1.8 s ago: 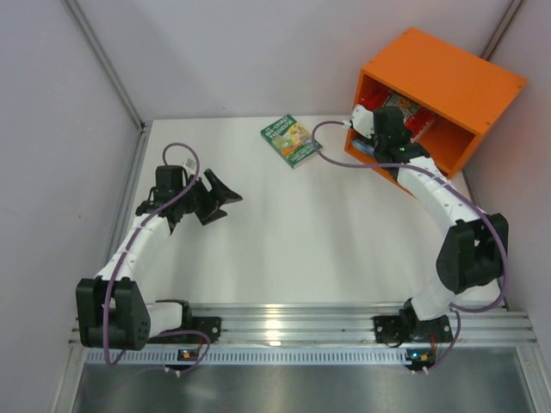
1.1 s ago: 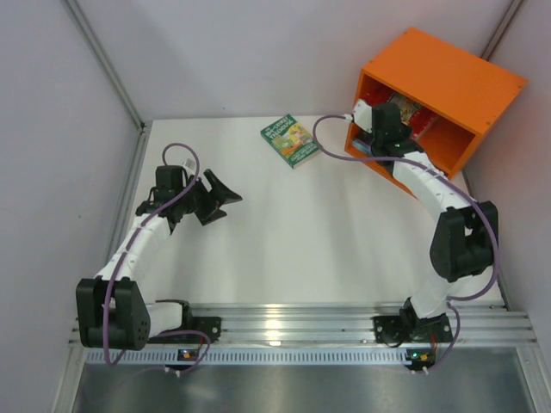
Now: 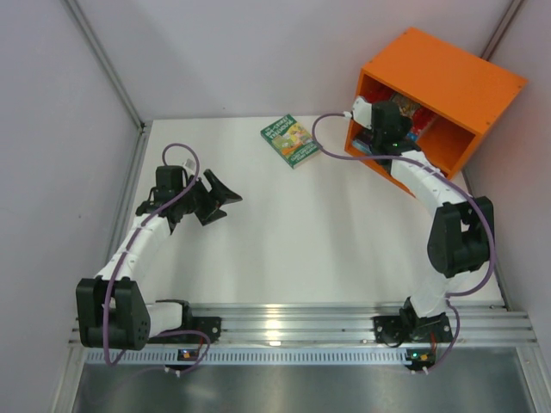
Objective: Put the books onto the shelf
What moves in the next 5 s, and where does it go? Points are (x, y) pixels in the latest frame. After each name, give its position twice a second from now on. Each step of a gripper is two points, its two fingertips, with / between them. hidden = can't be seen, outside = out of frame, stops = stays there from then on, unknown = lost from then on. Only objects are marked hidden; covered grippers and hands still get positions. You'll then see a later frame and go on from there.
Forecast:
robot's left gripper: (226, 212)/(240, 198) (226, 212)/(240, 198) (226, 213)/(240, 198) (226, 214)/(240, 199) (226, 213)/(240, 199) (226, 213)/(240, 199) (222, 208)/(236, 194) (218, 211)/(232, 196) (217, 213)/(231, 198) (212, 205)/(227, 191) (215, 195)/(230, 182)
robot's right gripper: (402, 127)/(407, 119) (397, 126)/(401, 120) (397, 124)/(400, 120) (397, 122)/(400, 118) (397, 120)/(400, 116) (379, 123)/(382, 118) (300, 125)/(320, 112) (279, 158)/(300, 146) (275, 173)/(294, 158) (261, 186)/(278, 172) (277, 174)/(297, 169)

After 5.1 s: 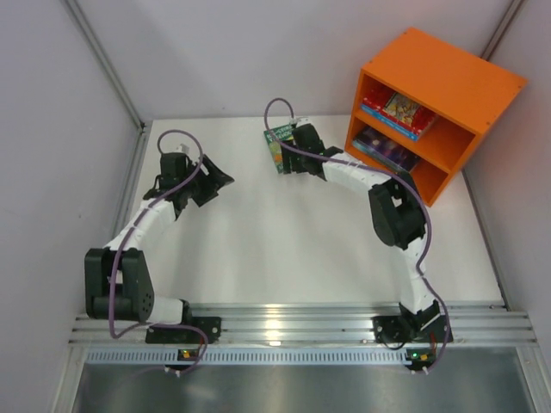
green Treehouse book: (288, 147) (286, 148) (284, 148) (285, 161) (286, 177) (289, 188) (301, 190) (303, 192) (307, 195) stops
robot's left gripper: (217, 192)/(232, 179) (226, 190)/(238, 176) (230, 195)/(241, 182) (230, 197)/(242, 184) (246, 202)/(260, 194) (258, 202)/(268, 196) (301, 228)/(308, 226) (260, 157)/(272, 152) (274, 178)/(284, 175) (276, 208)/(285, 204) (264, 194)/(275, 188)
robot's right gripper: (285, 167)/(304, 164) (304, 154)/(320, 154) (300, 159)/(303, 160) (290, 186)/(293, 186) (315, 227)/(320, 226) (319, 229)/(330, 229) (325, 215)/(342, 216) (323, 206)/(340, 216) (318, 212)/(334, 224) (320, 212)/(329, 219) (331, 214)/(347, 221)

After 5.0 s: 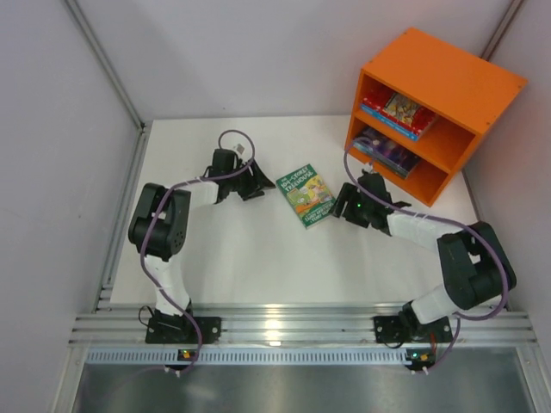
green Treehouse book: (307, 195) (307, 196) (291, 205) (284, 209) (285, 208) (287, 208) (295, 210) (301, 210) (303, 209) (308, 212) (310, 216)
robot's left gripper: (264, 193)/(275, 186) (266, 199)/(276, 192) (260, 205)/(270, 198) (255, 211)/(267, 203) (262, 206)/(273, 198) (272, 206)/(278, 200) (287, 215)/(292, 210) (290, 213)/(295, 207) (291, 212)/(296, 205) (291, 208)/(297, 201) (290, 207)/(293, 203)
robot's right gripper: (330, 211)/(347, 218) (320, 190)/(333, 190) (299, 207)/(301, 206) (302, 206)/(304, 207) (303, 207)/(304, 207) (303, 206)/(305, 207) (318, 209)/(336, 210) (287, 235)/(308, 222) (290, 236)/(303, 224) (304, 233)/(307, 229) (301, 238)/(309, 229)

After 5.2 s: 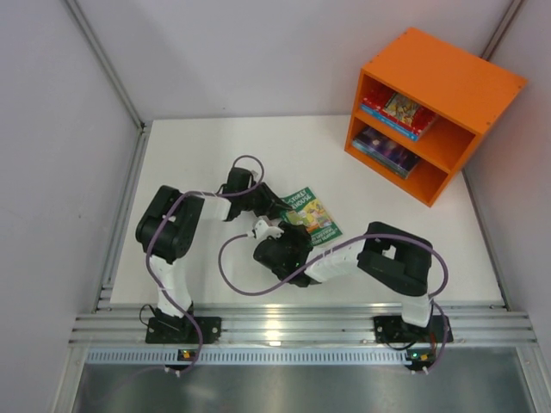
green Treehouse book: (310, 218) (310, 220) (309, 220) (308, 220) (305, 214) (323, 176) (361, 132) (390, 112) (399, 111) stops
robot's left gripper: (288, 212)/(291, 208) (286, 213)/(289, 209) (286, 215)/(289, 210) (285, 215)/(288, 211) (276, 211)/(283, 202) (231, 182)/(241, 169) (232, 208)/(242, 195) (237, 208)/(246, 196) (238, 213)/(247, 201) (237, 215)/(247, 203) (238, 210)/(248, 199)
robot's right gripper: (294, 233)/(302, 225) (301, 230)/(304, 226) (298, 229)/(302, 223) (296, 230)/(298, 227) (296, 224)/(298, 220) (307, 198)/(308, 193) (352, 130)/(353, 126) (379, 117)/(381, 113) (389, 117)/(390, 112) (387, 124)/(389, 119) (389, 122)/(391, 118)

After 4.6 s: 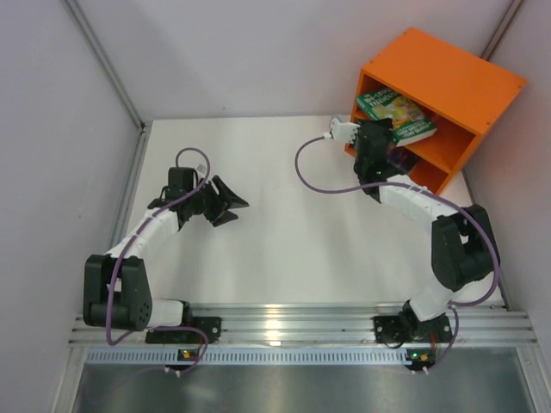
robot's right gripper: (386, 124)/(389, 120) (389, 123)/(393, 116) (384, 132)/(398, 115) (390, 132)/(399, 121) (392, 127)/(396, 122) (393, 124)/(396, 119) (387, 123)/(397, 111) (387, 127)/(395, 118) (390, 126)/(399, 117) (394, 127)/(403, 118) (399, 127)/(404, 122)

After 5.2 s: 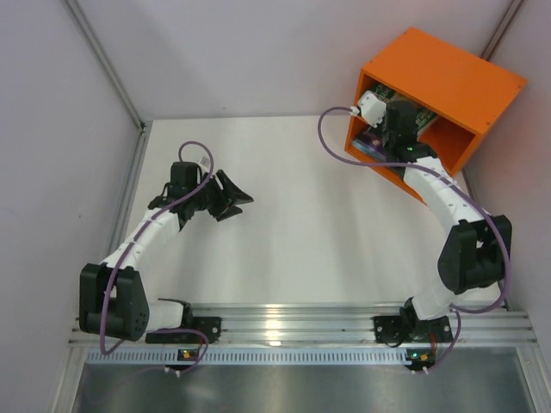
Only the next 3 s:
robot's left gripper: (242, 209)/(252, 199) (242, 209)/(252, 199) (242, 210)/(252, 200) (242, 210)/(252, 199) (241, 210)/(252, 199) (243, 186)/(259, 175) (252, 184)/(274, 189)
robot's right gripper: (400, 126)/(404, 121) (401, 123)/(405, 120) (403, 121)/(406, 118) (403, 120)/(406, 116) (386, 126)/(398, 114) (350, 137)/(386, 122) (358, 185)/(391, 188)

